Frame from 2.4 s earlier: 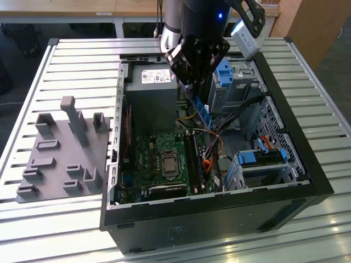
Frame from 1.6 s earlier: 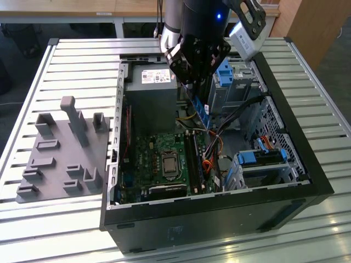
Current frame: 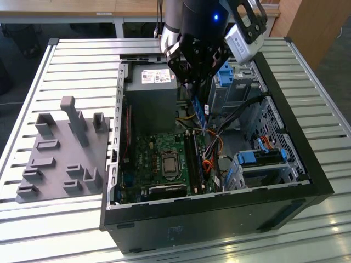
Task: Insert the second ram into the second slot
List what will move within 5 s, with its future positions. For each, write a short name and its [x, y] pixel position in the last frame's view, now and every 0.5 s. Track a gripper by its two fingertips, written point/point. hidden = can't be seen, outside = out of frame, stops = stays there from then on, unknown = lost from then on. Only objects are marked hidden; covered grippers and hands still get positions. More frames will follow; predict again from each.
blue RAM stick: [195, 104] [195, 105] [195, 105] [195, 105] [196, 106] [196, 107] [197, 108] [197, 110] [197, 111] stops
gripper: [192, 111]/[190, 112] [192, 111]/[190, 112] [192, 112]/[190, 112] [192, 112]/[190, 112] [194, 112]/[192, 112] [194, 113]/[192, 113] [194, 115]/[192, 115] [194, 116]/[192, 116] [194, 117]/[192, 117] stops

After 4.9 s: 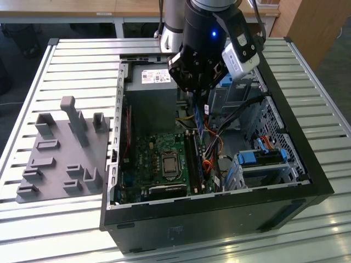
blue RAM stick: [196, 113] [196, 114] [196, 115] [196, 116] [196, 117] [197, 118] [197, 119] [197, 120] [196, 122] stops
gripper: [194, 119]/[192, 119] [193, 121]/[192, 121] [193, 122]/[191, 122] [193, 123]/[191, 123] [193, 123]/[192, 123] [194, 124]/[192, 124] [194, 125]/[192, 125] [194, 126]/[192, 126] [193, 127]/[192, 127] stops

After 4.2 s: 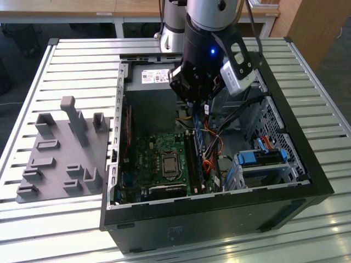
blue RAM stick: [196, 122] [196, 123] [196, 124] [196, 125] [196, 126] [196, 127] [196, 128] [196, 129] [196, 130] stops
gripper: [193, 128]/[191, 128] [193, 129]/[191, 129] [193, 129]/[191, 129] [193, 130]/[191, 130] [193, 130]/[191, 131] [193, 131]/[191, 131] [193, 132]/[191, 132] [192, 133]/[191, 133] [192, 134]/[191, 134] stops

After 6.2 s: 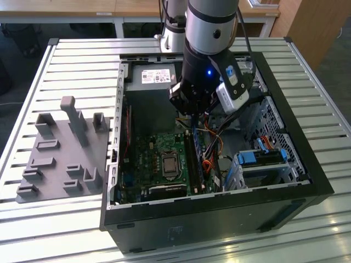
blue RAM stick: [195, 135] [195, 136] [195, 137] [195, 138] [195, 139] [195, 140] [195, 140] [195, 141] stops

